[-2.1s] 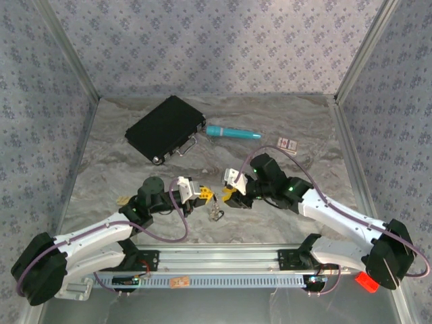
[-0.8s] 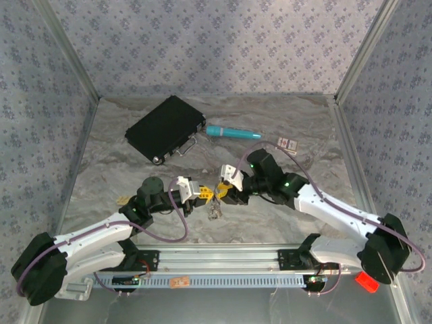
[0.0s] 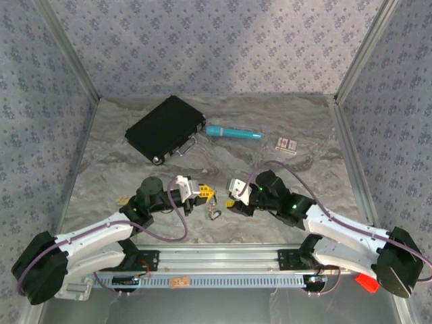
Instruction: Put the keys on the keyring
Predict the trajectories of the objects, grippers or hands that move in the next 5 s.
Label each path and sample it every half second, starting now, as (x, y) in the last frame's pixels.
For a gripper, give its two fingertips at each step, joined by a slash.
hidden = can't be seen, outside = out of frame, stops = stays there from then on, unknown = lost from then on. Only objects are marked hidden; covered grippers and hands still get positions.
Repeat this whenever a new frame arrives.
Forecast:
robot's right gripper: (225, 202)/(228, 194) (219, 204)/(222, 194) (217, 201)/(219, 193) (217, 197)/(218, 194) (218, 197)/(219, 193) (222, 200)/(224, 191) (222, 205)/(224, 195) (215, 206)/(217, 195) (216, 201)/(217, 194) (215, 201)/(217, 193) (219, 193)/(219, 193)

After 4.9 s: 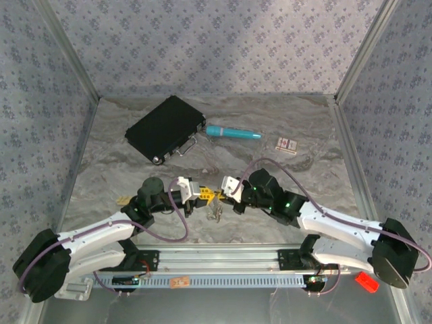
metal keyring plate: (215, 207) (214, 204) (212, 200) (185, 195) (192, 203) (205, 208) stops
key with black tag: (213, 217) (214, 215) (209, 211) (190, 212) (176, 205) (182, 200) stops
key with black tag: (219, 200) (218, 196) (214, 189) hidden hidden hidden (237, 209) stops
robot's left gripper: (214, 195)/(214, 195) (212, 192)/(214, 196) (189, 166)/(207, 187) (135, 159)/(162, 160) (133, 162)/(158, 160) (140, 166)/(163, 162) (142, 166)/(165, 161) (152, 168)/(175, 164) (159, 171)/(180, 167) stops
robot's right gripper: (217, 194)/(217, 194) (222, 193)/(222, 192) (217, 185)/(217, 185) (187, 179)/(187, 178) (215, 200)/(215, 200) (238, 210)/(237, 204) (237, 186)/(242, 175) (244, 175)/(253, 172) (233, 202)/(240, 199) (227, 205)/(232, 202) (226, 201)/(231, 200)

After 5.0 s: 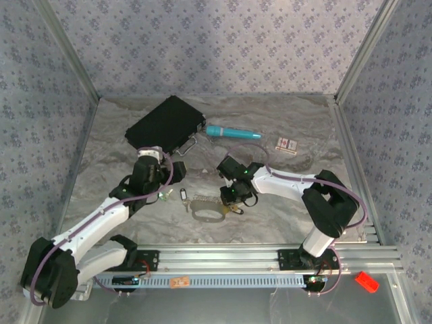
metal keyring plate: (209, 209) (209, 209) (209, 207) (211, 203) (212, 200) (211, 207) (211, 213) stops
key with black tag: (184, 199) (184, 199) (185, 200) (193, 205) (206, 216) (207, 225) (209, 232) stops
key with black tag: (237, 209) (237, 209) (236, 208) (227, 200) (212, 186) hidden hidden hidden (209, 196) hidden hidden
robot's left gripper: (160, 169)/(181, 165) (159, 168)/(180, 164) (157, 167)/(178, 164) (164, 161)/(181, 162) (195, 179)/(200, 185) (206, 196)/(208, 200) (209, 201)/(210, 206) (210, 203)/(210, 203) stops
robot's right gripper: (226, 201)/(231, 200) (227, 201)/(229, 200) (227, 200)/(227, 200) (222, 183)/(222, 183) (215, 184)/(215, 184) (213, 197)/(213, 197) (211, 201)/(210, 201) (210, 205)/(209, 200) (218, 210)/(218, 201) (213, 204)/(213, 200) (211, 202)/(211, 202)

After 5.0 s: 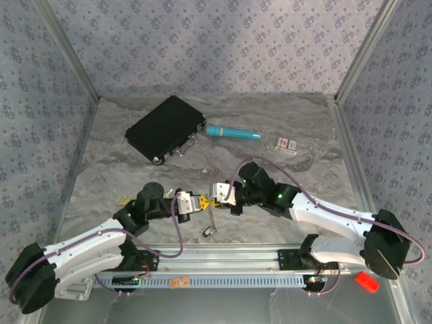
metal keyring plate: (211, 213) (211, 213) (210, 213) (210, 213) (210, 213) (209, 214) (208, 212) (187, 202) (154, 187) (121, 171) (127, 171)
key with black tag: (209, 232) (209, 232) (209, 232) (209, 232) (209, 232) (208, 233) (208, 234) (192, 223) (163, 205) (135, 187) (147, 183)
robot's left gripper: (208, 202)/(208, 202) (208, 202)/(208, 204) (208, 203)/(208, 203) (208, 203)/(208, 203) (207, 204)/(207, 204) (207, 203)/(207, 204) (206, 202)/(206, 202) (188, 180)/(188, 180) (143, 159)/(143, 159) (116, 161)/(116, 161) (117, 162)/(117, 162)
robot's right gripper: (211, 202)/(211, 202) (211, 204)/(210, 203) (215, 204)/(214, 200) (212, 206)/(211, 201) (211, 204)/(211, 204) (210, 204)/(210, 204) (211, 207)/(210, 199) (215, 167)/(220, 161) (176, 188)/(181, 182) (164, 203)/(170, 197) (162, 199)/(165, 196)

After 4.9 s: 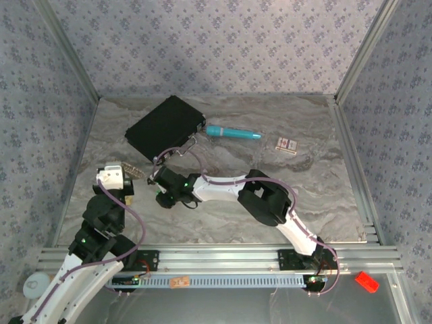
metal keyring plate: (128, 170) (124, 173) (163, 176) (182, 184) (193, 189) (193, 189) (193, 189) (193, 189) (193, 189) (195, 191) (204, 199)
key with black tag: (149, 181) (137, 189) (175, 190) (187, 194) (194, 196) (194, 196) (194, 196) (194, 196) (194, 196) (197, 197) (208, 206)
key with green tag: (162, 195) (161, 198) (199, 209) (224, 214) (239, 214) (236, 211) (236, 211) (236, 211) (236, 211) (233, 209) (221, 202)
robot's left gripper: (117, 162)/(117, 162) (119, 162)/(119, 162) (155, 166)/(155, 166) (186, 177)/(186, 177) (190, 177)/(190, 177) (190, 177)/(190, 177) (191, 177)/(191, 177) (191, 177)/(191, 177) (190, 177)/(190, 177) (191, 177)/(191, 177) (204, 190)/(204, 190)
robot's right gripper: (162, 200)/(166, 196) (167, 199)/(167, 198) (200, 205)/(200, 204) (233, 205)/(233, 205) (233, 203)/(234, 203) (228, 202)/(232, 200) (229, 203)/(232, 202) (230, 202)/(231, 201) (230, 203)/(231, 202) (229, 199)/(229, 199) (221, 199)/(221, 198)

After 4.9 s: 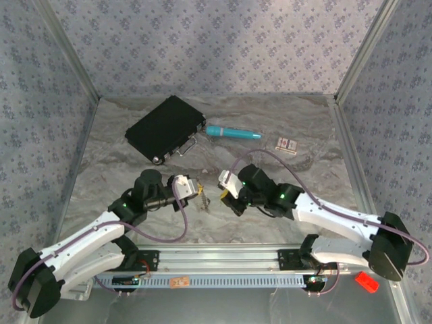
metal keyring plate: (203, 198) (210, 206) (211, 207) (212, 207) (212, 205) stops
key with black tag: (207, 204) (214, 213) (215, 215) (215, 215) (214, 215) stops
key with green tag: (221, 201) (218, 205) (215, 203) (214, 200) (213, 196) (213, 194) (215, 193) (216, 192) (215, 196) stops
robot's left gripper: (201, 188)/(201, 188) (209, 198)/(209, 198) (211, 200)/(211, 200) (211, 200)/(211, 200) (210, 196)/(210, 196) (209, 192)/(209, 192) stops
robot's right gripper: (222, 197)/(222, 197) (219, 202)/(219, 202) (216, 201)/(216, 201) (215, 198)/(216, 198) (215, 194)/(216, 194) (214, 189)/(214, 189) (216, 189)/(216, 189) (221, 190)/(221, 190) (219, 188)/(219, 187) (216, 186)/(216, 186) (214, 187)/(214, 187)

